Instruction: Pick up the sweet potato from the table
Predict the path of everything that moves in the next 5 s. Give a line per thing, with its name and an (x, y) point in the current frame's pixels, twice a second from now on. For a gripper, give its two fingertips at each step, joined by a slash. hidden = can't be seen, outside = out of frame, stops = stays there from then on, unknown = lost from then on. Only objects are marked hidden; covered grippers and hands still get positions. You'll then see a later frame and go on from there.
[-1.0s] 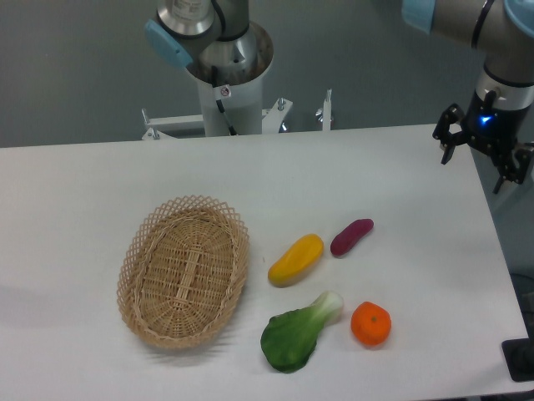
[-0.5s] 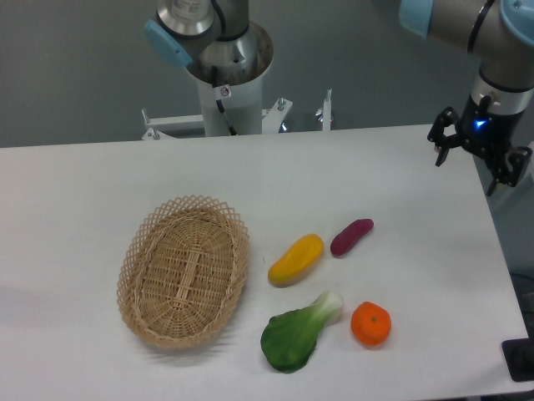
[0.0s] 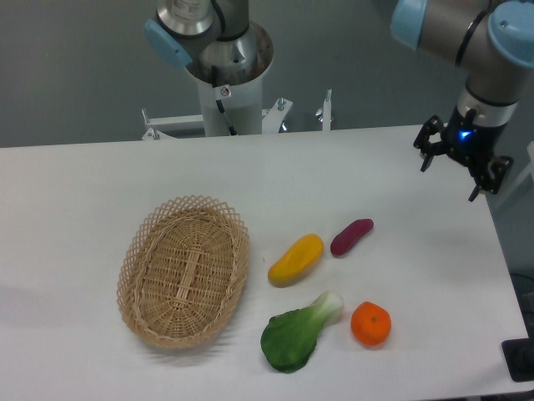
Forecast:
purple sweet potato: (351, 236) (351, 236) (351, 236) (351, 236) (351, 236) (351, 237) (353, 239) (375, 240) (376, 241) (368, 244) (365, 246)
gripper: (470, 195)/(426, 167) (429, 222)/(386, 201) (386, 238)/(348, 217) (370, 241)/(334, 219) (367, 246)/(332, 225) (360, 245)/(340, 232) (360, 243)/(348, 236) (384, 246)/(371, 238) (386, 249)/(371, 241) (377, 250)/(360, 244) (375, 253)/(357, 247)

